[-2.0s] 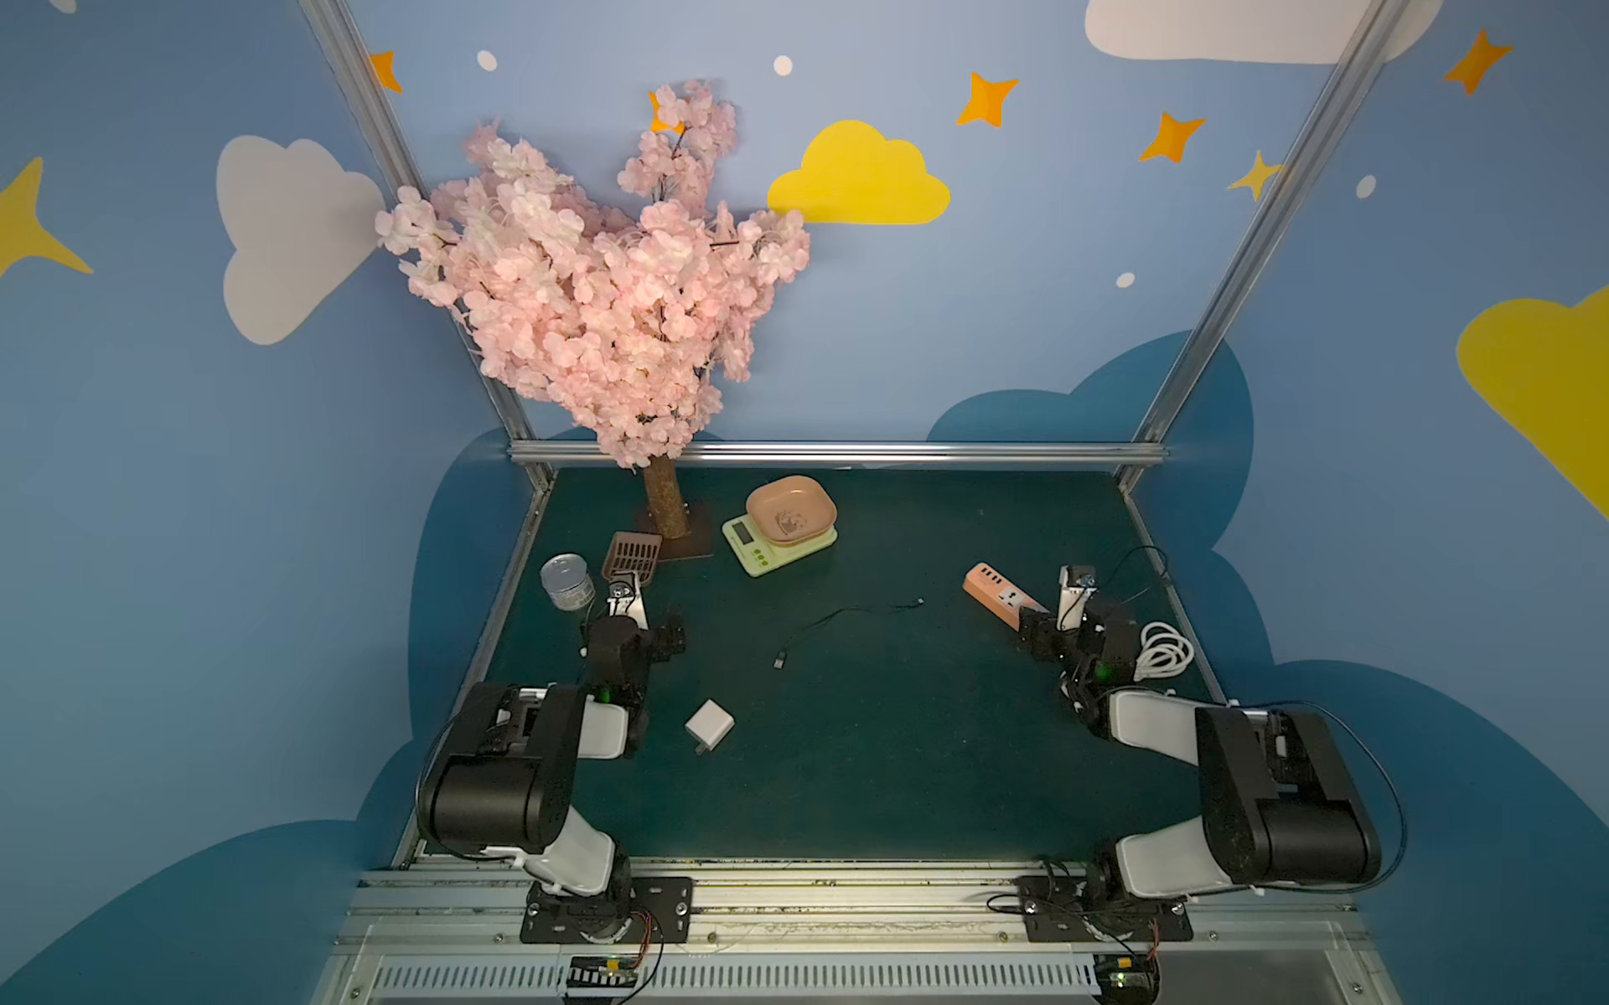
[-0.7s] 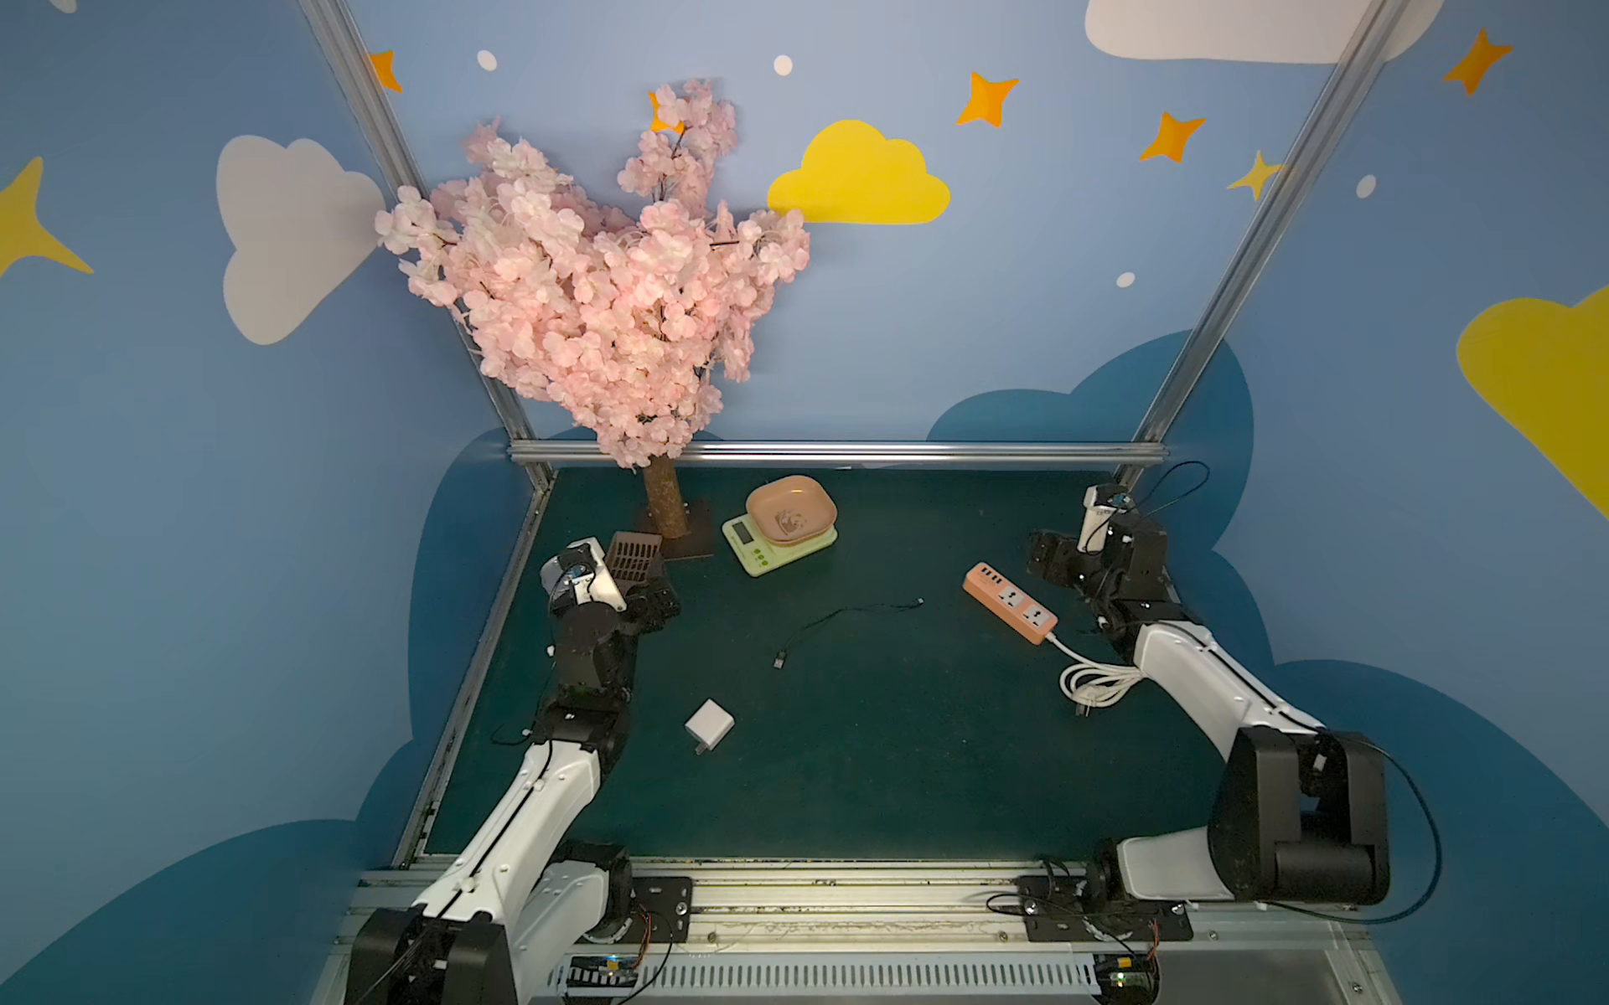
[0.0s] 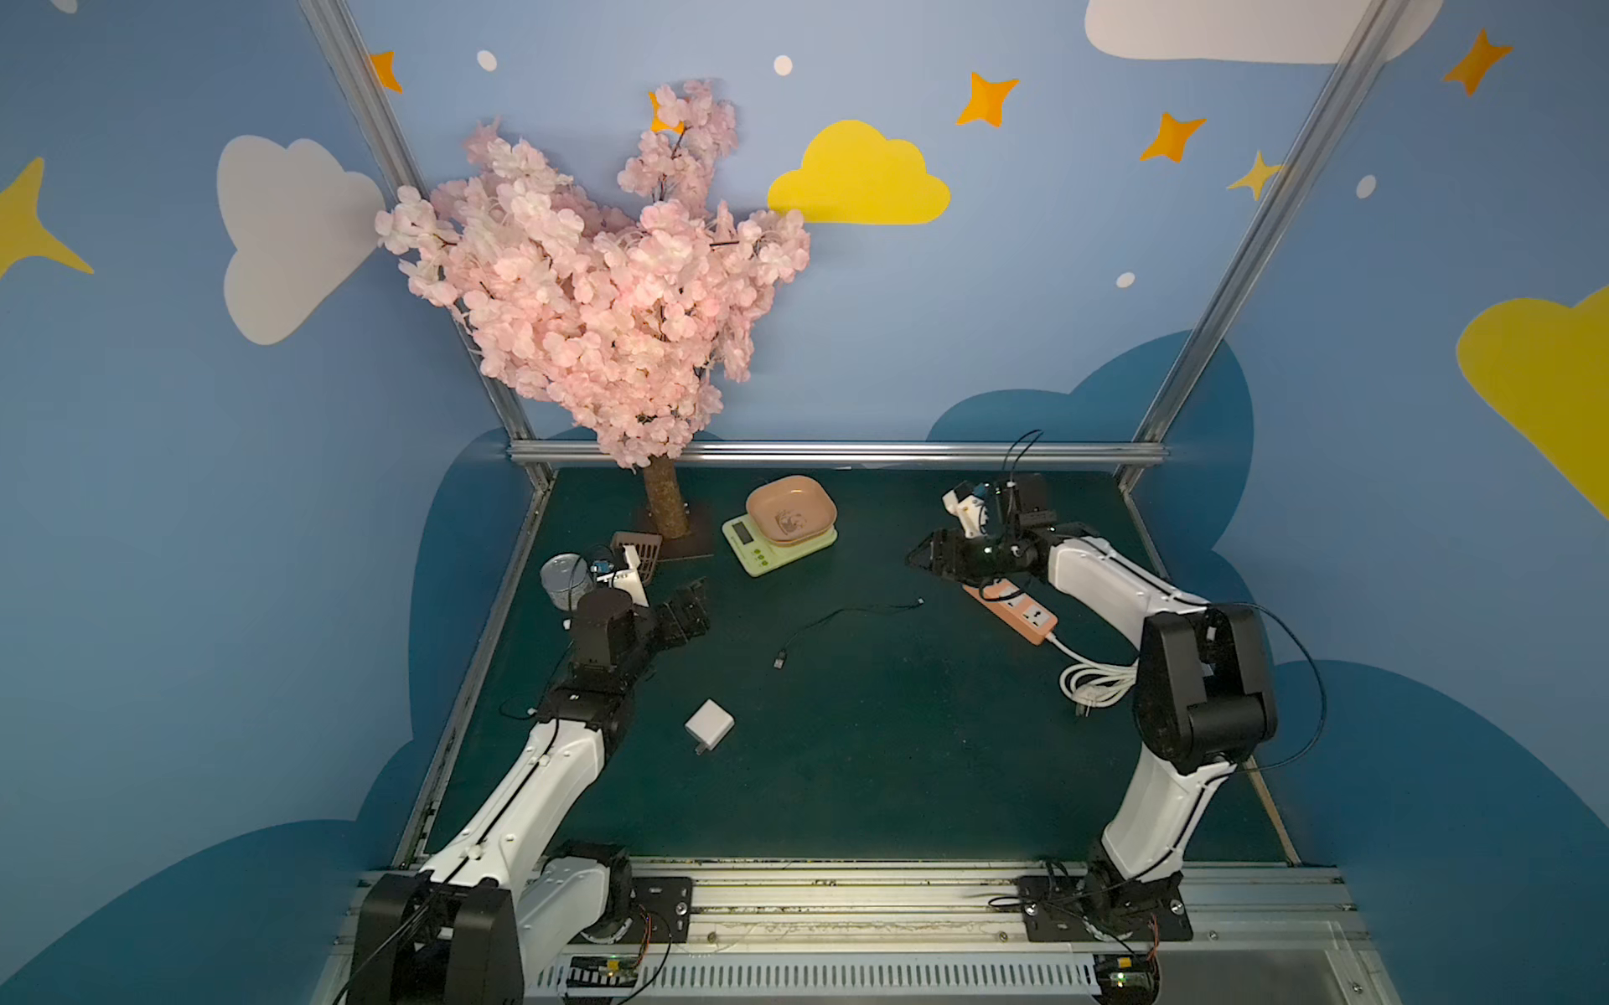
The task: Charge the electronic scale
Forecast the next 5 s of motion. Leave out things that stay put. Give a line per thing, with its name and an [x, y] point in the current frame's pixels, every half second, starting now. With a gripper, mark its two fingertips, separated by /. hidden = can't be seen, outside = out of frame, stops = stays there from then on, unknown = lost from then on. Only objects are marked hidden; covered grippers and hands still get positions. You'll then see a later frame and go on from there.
black USB cable: [840, 611] [840, 611] [840, 611] [840, 611] [841, 614] [849, 633] [871, 605] [872, 611] [862, 614] stops
left gripper: [696, 595]/[704, 626] [704, 600]/[711, 631] [707, 599]/[715, 629] [709, 597]/[716, 627] [709, 593]/[716, 623] [709, 591]/[716, 621] [753, 571]/[759, 595] [812, 554]/[814, 573] [812, 559]/[814, 574] stops
right gripper: [915, 545]/[913, 568] [835, 611]/[847, 631] [819, 617]/[832, 636] [812, 620]/[823, 637] [811, 625]/[816, 632] [808, 621]/[813, 626] [847, 568]/[849, 574] [862, 572]/[862, 579] [853, 576]/[853, 586] stops

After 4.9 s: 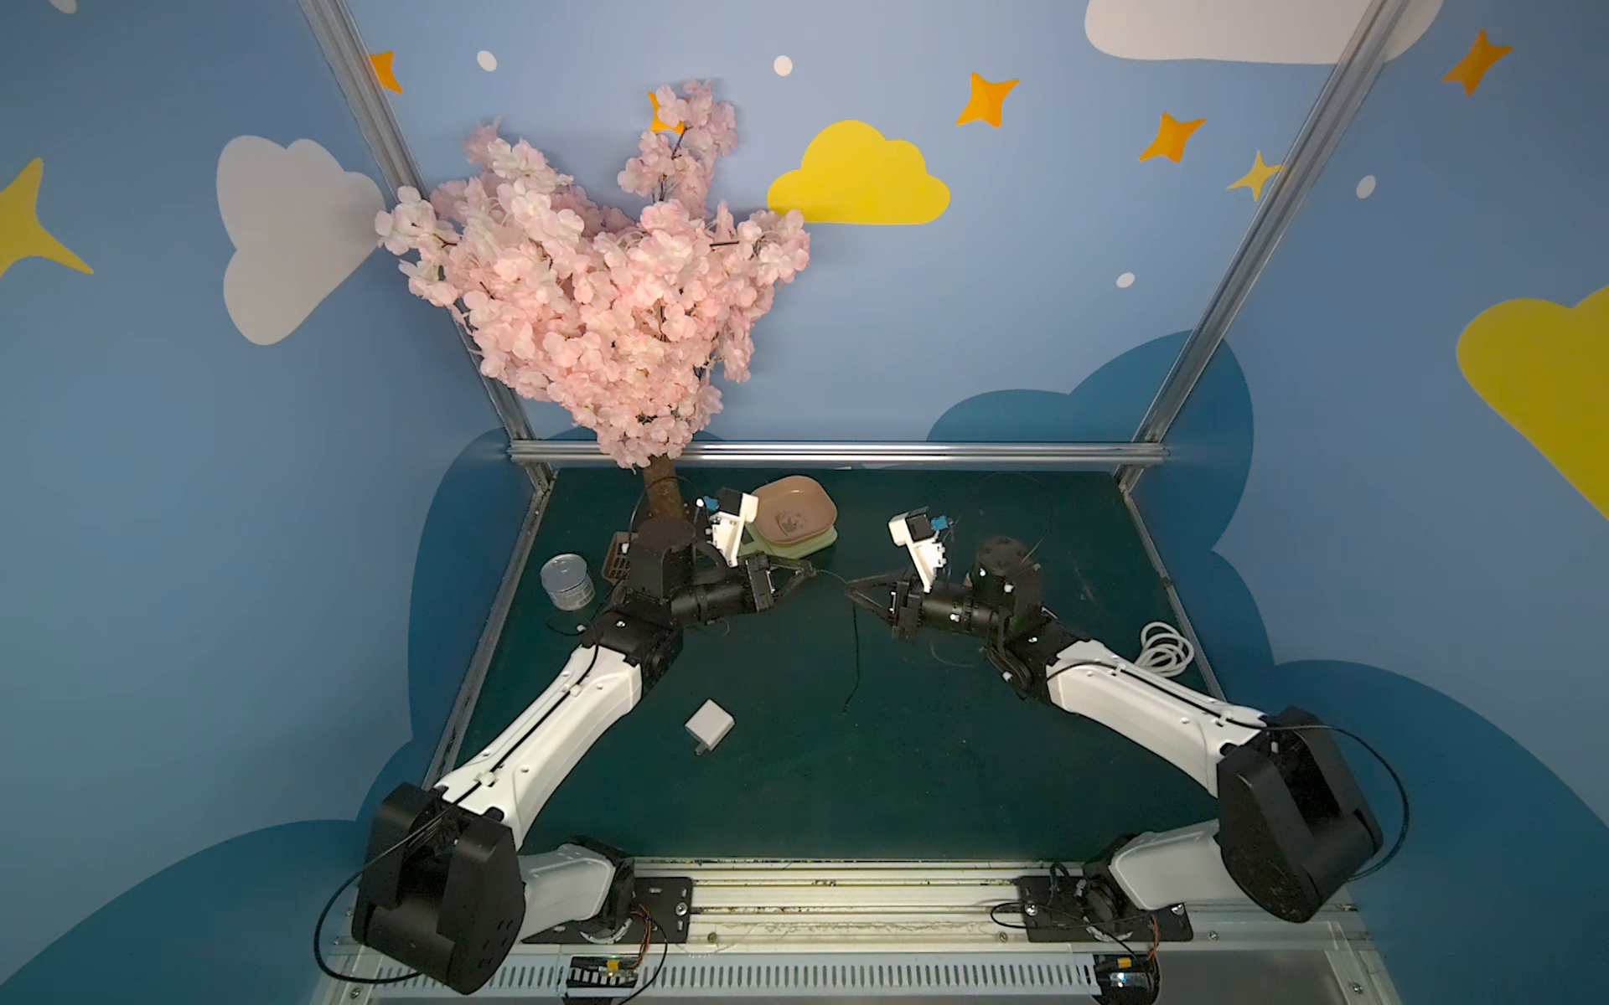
black USB cable: [855, 616] [862, 618] [883, 629] [900, 638] [902, 638] [905, 637] [909, 635] [912, 633] [911, 633] [913, 643] [917, 651]
left gripper: [814, 568]/[814, 573] [830, 570]/[830, 575] [852, 588]/[852, 594] [871, 603]/[871, 608] [875, 603]/[875, 608] [870, 597]/[869, 606] [857, 588]/[856, 603] [826, 601]/[824, 625] [738, 689]/[736, 728] [729, 705]/[726, 743] [756, 703]/[751, 736]
right gripper: [845, 580]/[845, 595] [857, 585]/[857, 603] [868, 591]/[867, 611] [876, 596]/[874, 617] [872, 599]/[871, 614] [872, 597]/[872, 608] [877, 592]/[877, 600] [879, 587]/[879, 592] [877, 588]/[877, 593] [877, 602]/[877, 607] [879, 609]/[879, 614]

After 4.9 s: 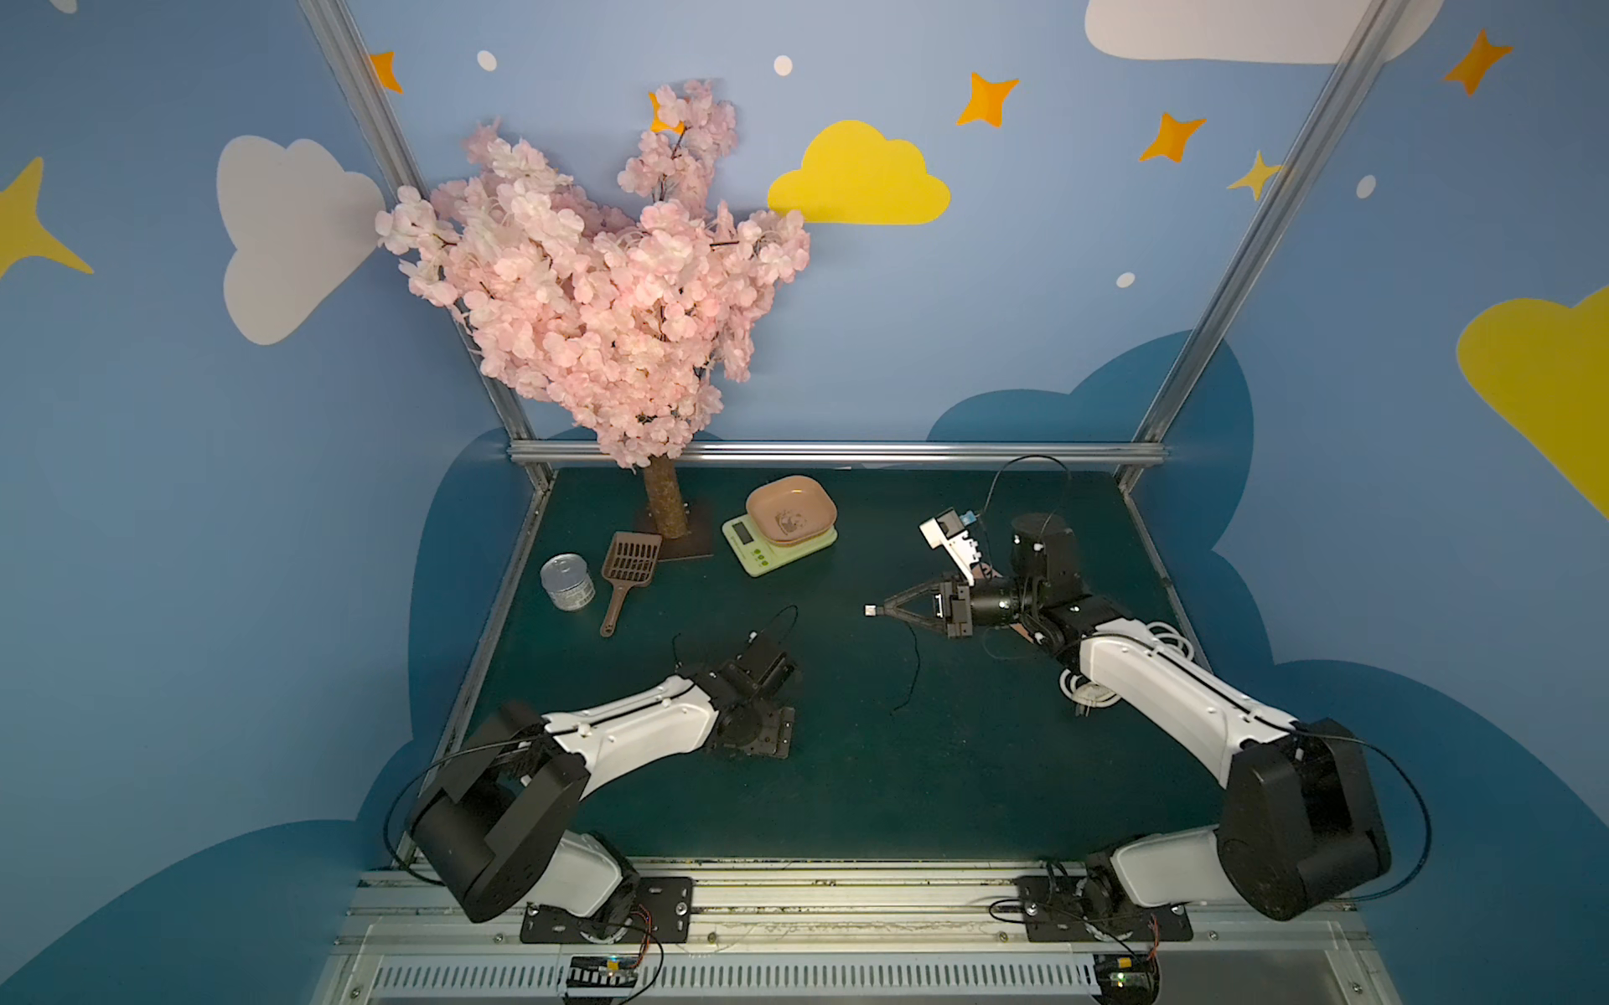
black USB cable: [915, 651] [923, 654] [933, 662] [943, 690] [936, 696] [934, 696] [937, 696] [940, 696] [940, 696] [936, 696] [922, 693]
white charger block: hidden hidden [810, 669] [855, 670] [863, 666] [864, 666] [862, 666] [861, 663] [856, 665] stops
left gripper: [749, 709]/[744, 741] [783, 682]/[776, 713] [817, 660]/[811, 690] [847, 657]/[852, 687] [853, 653]/[858, 683] [855, 653]/[860, 683] [855, 653]/[860, 683] [853, 651]/[859, 681] [849, 652]/[855, 682] stops
right gripper: [877, 608]/[877, 613] [884, 611]/[884, 616] [892, 620]/[892, 625] [897, 651]/[897, 656] [886, 660]/[886, 665] [884, 658]/[884, 663] [882, 658]/[882, 663] [881, 656]/[882, 663] [890, 636]/[896, 655] [934, 585]/[939, 614] [989, 535]/[995, 563]

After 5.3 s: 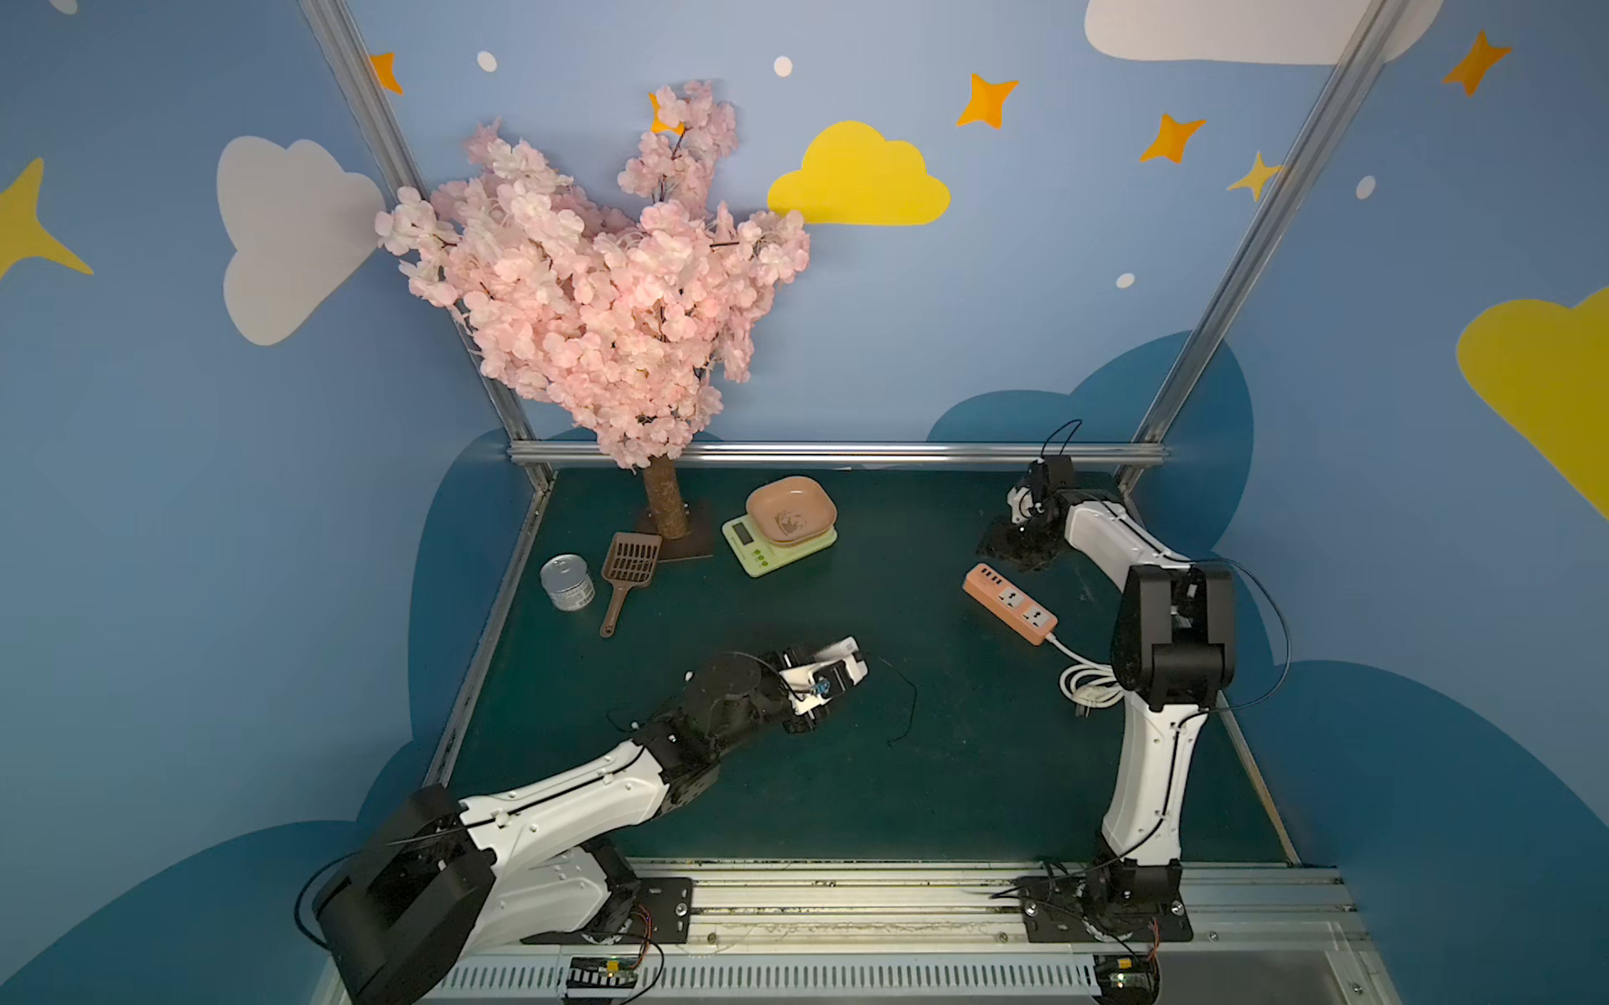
black USB cable: [910, 688] [908, 686] [917, 691] [924, 693] [924, 693] [923, 693] [935, 697] [950, 701] [983, 706] [1016, 710] [1021, 711]
white charger block: [842, 658] [840, 663] [844, 668] [848, 669] [850, 667] [855, 664] [872, 663] [890, 663] [941, 654] [991, 644] [998, 643]
orange power strip: [1011, 603] [1003, 616] [991, 652] stops
right gripper: [986, 545]/[1008, 568] [973, 568]/[993, 585] [935, 614]/[953, 626] [898, 620]/[911, 636] [877, 638]/[888, 662] [863, 653]/[875, 682] [873, 653]/[884, 678] [890, 653]/[898, 673] [937, 641]/[942, 663] [984, 630]/[987, 652] [988, 626]/[991, 648]

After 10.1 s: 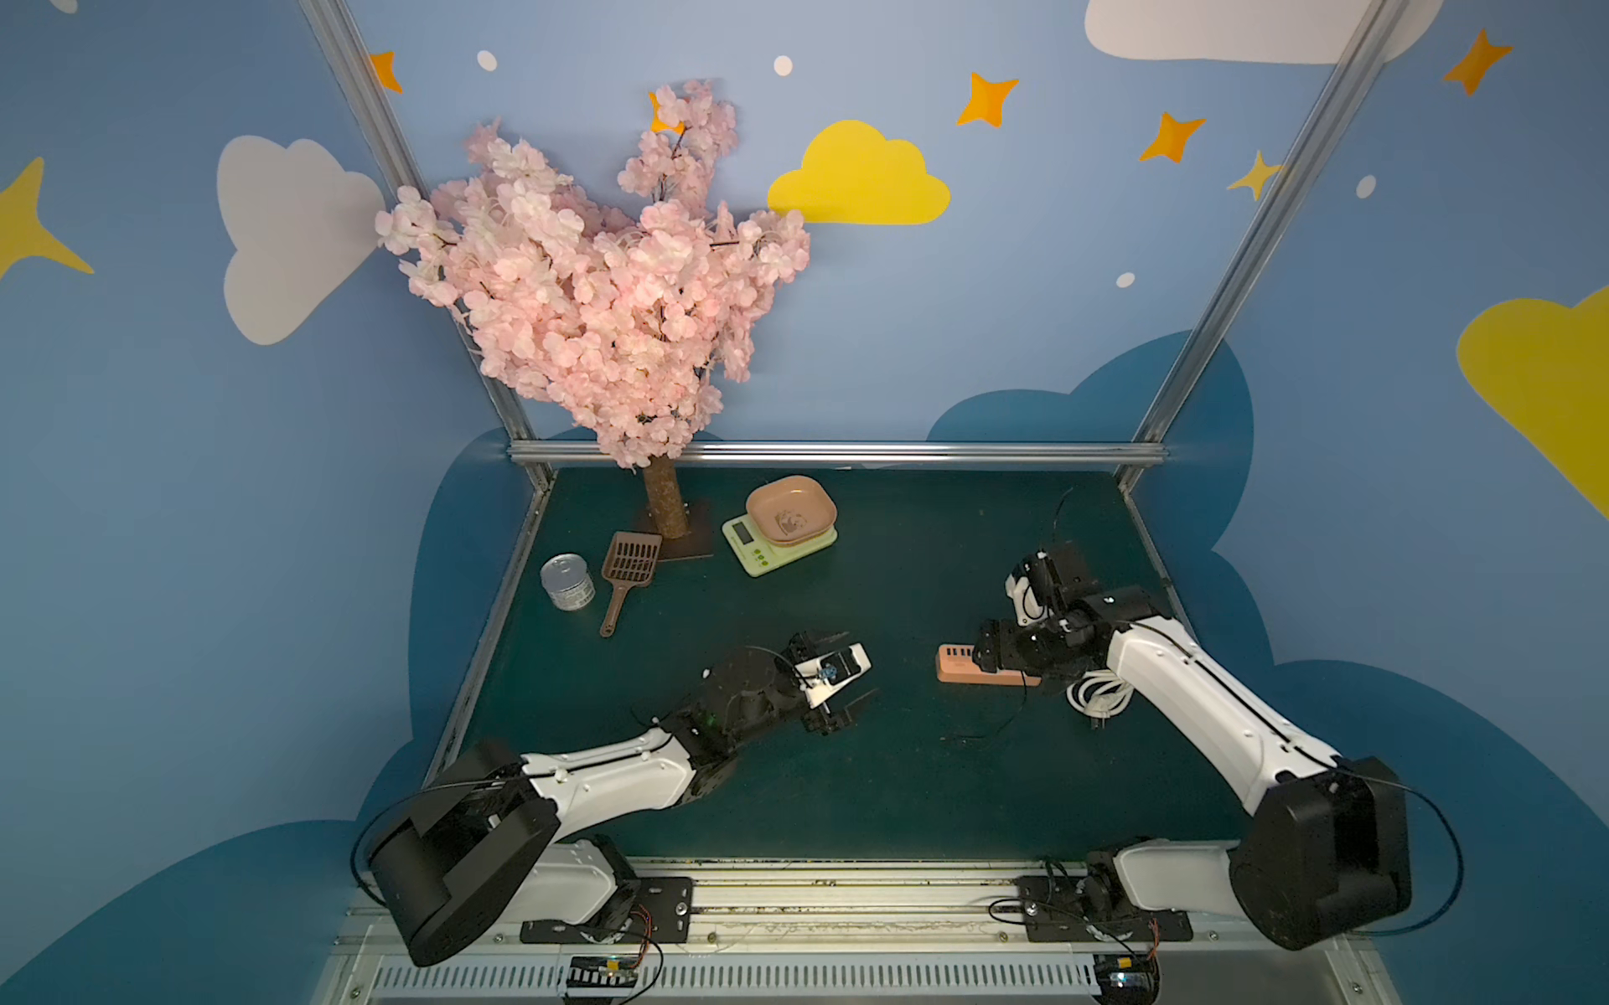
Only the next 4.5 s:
black USB cable: [1016, 714] [1013, 714] [1013, 714] [1012, 714] [1011, 714] [987, 701] [967, 675] [959, 646] stops
left gripper: [847, 633]/[877, 693] [855, 642]/[884, 703] [936, 698]/[948, 760] [953, 718]/[961, 754] [953, 729]/[958, 739] [939, 699]/[942, 706] [925, 659]/[927, 664] [920, 626]/[920, 631] stops
right gripper: [981, 633]/[978, 666] [989, 662]/[984, 697] [1000, 680]/[995, 715] [1012, 671]/[1007, 705] [1013, 663]/[1011, 696] [980, 668]/[979, 694] [951, 660]/[950, 682] [938, 637]/[934, 664] [929, 625]/[926, 652] [917, 627]/[917, 640]

